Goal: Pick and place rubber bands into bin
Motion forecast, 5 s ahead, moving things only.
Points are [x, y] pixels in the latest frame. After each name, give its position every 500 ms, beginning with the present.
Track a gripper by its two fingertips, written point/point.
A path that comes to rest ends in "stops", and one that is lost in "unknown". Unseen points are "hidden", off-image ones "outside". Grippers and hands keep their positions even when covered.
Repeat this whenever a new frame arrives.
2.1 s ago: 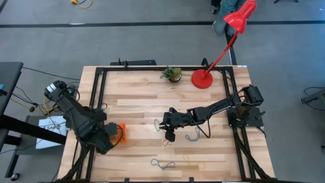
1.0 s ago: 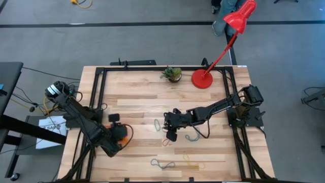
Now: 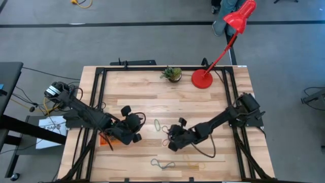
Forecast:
red rubber band: [166, 136] [166, 136] [166, 136] [162, 136] [157, 136] [154, 136] [154, 136] [154, 136] [148, 135] hidden hidden
robot's left gripper: [143, 119]/[144, 123] [144, 119]/[145, 122] [144, 119]/[145, 122] [144, 119]/[145, 122] [153, 133]/[152, 136] [152, 130]/[152, 133] [150, 127]/[150, 130] [151, 131]/[151, 131] [149, 130]/[149, 130] [129, 126]/[129, 126] [109, 129]/[109, 129]
robot's right gripper: [167, 133]/[168, 131] [166, 132]/[168, 130] [165, 133]/[165, 133] [158, 134]/[158, 134] [151, 133]/[151, 133] [151, 133]/[151, 133] [151, 133]/[151, 133] [151, 133]/[151, 133] [153, 134]/[154, 132] [155, 133]/[156, 129] [155, 133]/[156, 129]

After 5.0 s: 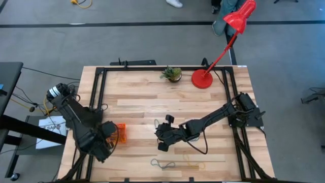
green rubber band: [157, 125] [157, 125] [157, 125] [157, 125] [157, 125] [157, 125] [157, 125] [152, 130] [150, 132] [147, 134] [144, 136]
robot's left gripper: [109, 129]/[109, 129] [108, 131]/[108, 131] [105, 125]/[107, 129] [132, 125]/[134, 129] [140, 118]/[142, 121] [139, 118]/[141, 121] [139, 118]/[141, 122] [139, 119]/[141, 123] [146, 135]/[145, 140] [146, 134]/[146, 138] [145, 136]/[145, 137]
robot's right gripper: [155, 133]/[156, 129] [155, 133]/[156, 129] [155, 133]/[156, 129] [159, 133]/[161, 129] [157, 136]/[157, 132] [156, 132]/[156, 129] [158, 132]/[158, 129] [153, 134]/[153, 133] [148, 136]/[148, 136] [145, 137]/[145, 137] [144, 137]/[144, 137]

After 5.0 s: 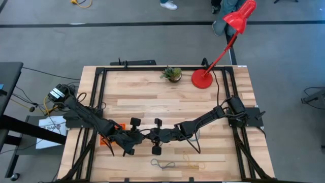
robot's left gripper: [145, 136]/[145, 137] [144, 136]/[144, 136] [128, 134]/[128, 134] [113, 132]/[113, 132] [115, 132]/[115, 132] [118, 135]/[118, 135] [119, 129]/[119, 134] [132, 127]/[132, 133] [146, 126]/[148, 132] [147, 123]/[149, 129] [147, 123]/[149, 129]
robot's right gripper: [144, 137]/[144, 137] [145, 139]/[146, 136] [148, 138]/[149, 134] [149, 138]/[149, 134] [149, 138]/[149, 134] [149, 138]/[149, 134] [149, 138]/[150, 134] [167, 140]/[168, 136] [193, 140]/[195, 136] [191, 139]/[193, 136] [181, 130]/[181, 130]

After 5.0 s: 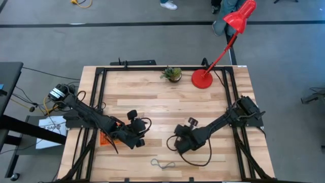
robot's left gripper: [147, 123]/[149, 129] [152, 129]/[152, 135] [152, 130]/[151, 136] [153, 129]/[153, 135] [152, 132]/[152, 133] [150, 134]/[150, 135] [150, 130]/[150, 132] [150, 130]/[150, 133] [150, 131]/[150, 133] [148, 137]/[148, 139] [149, 135]/[148, 139]
robot's right gripper: [181, 130]/[181, 130] [155, 132]/[155, 132] [153, 133]/[153, 133] [152, 131]/[152, 130] [153, 131]/[153, 129] [156, 136]/[157, 134] [158, 141]/[158, 139] [155, 142]/[155, 141] [155, 141]/[155, 140] [153, 137]/[153, 137] [153, 135]/[153, 135]

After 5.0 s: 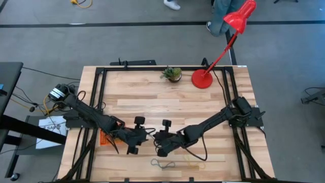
blue rubber band: [153, 137] [150, 139] hidden hidden hidden hidden hidden hidden hidden [112, 134] [112, 134]
robot's left gripper: [149, 135]/[148, 139] [150, 133]/[149, 140] [147, 134]/[147, 135] [137, 130]/[137, 130] [108, 129]/[108, 129] [106, 130]/[106, 132] [119, 132]/[120, 136] [139, 140]/[139, 145] [140, 140]/[140, 145] [142, 143]/[142, 147] [150, 157]/[149, 161]
robot's right gripper: [153, 135]/[153, 135] [149, 136]/[149, 136] [151, 134]/[151, 134] [156, 133]/[156, 130] [156, 132]/[157, 130] [156, 132]/[157, 130] [157, 142]/[158, 139] [162, 161]/[161, 158] [161, 164]/[161, 161] [158, 169]/[158, 166] [160, 167]/[160, 164]

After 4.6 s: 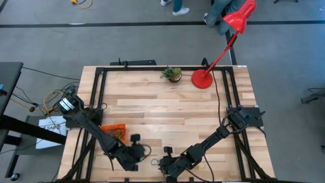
gray rubber band: [162, 164] [162, 164] [160, 164] [157, 163] [152, 161] hidden hidden [148, 164] hidden hidden [124, 148]
robot's left gripper: [145, 150]/[145, 155] [150, 158]/[150, 162] [150, 157]/[150, 161] [151, 157]/[150, 161] [150, 159]/[150, 163] [150, 160]/[149, 164] [149, 161]/[149, 162] [147, 166]/[147, 166] [131, 155]/[131, 155] [111, 135]/[111, 135] [116, 130]/[116, 130]
robot's right gripper: [159, 169]/[158, 166] [160, 167]/[160, 164] [158, 167]/[157, 164] [155, 160]/[155, 160] [147, 156]/[147, 156] [148, 155]/[148, 155] [149, 162]/[149, 161] [150, 163]/[150, 160] stops

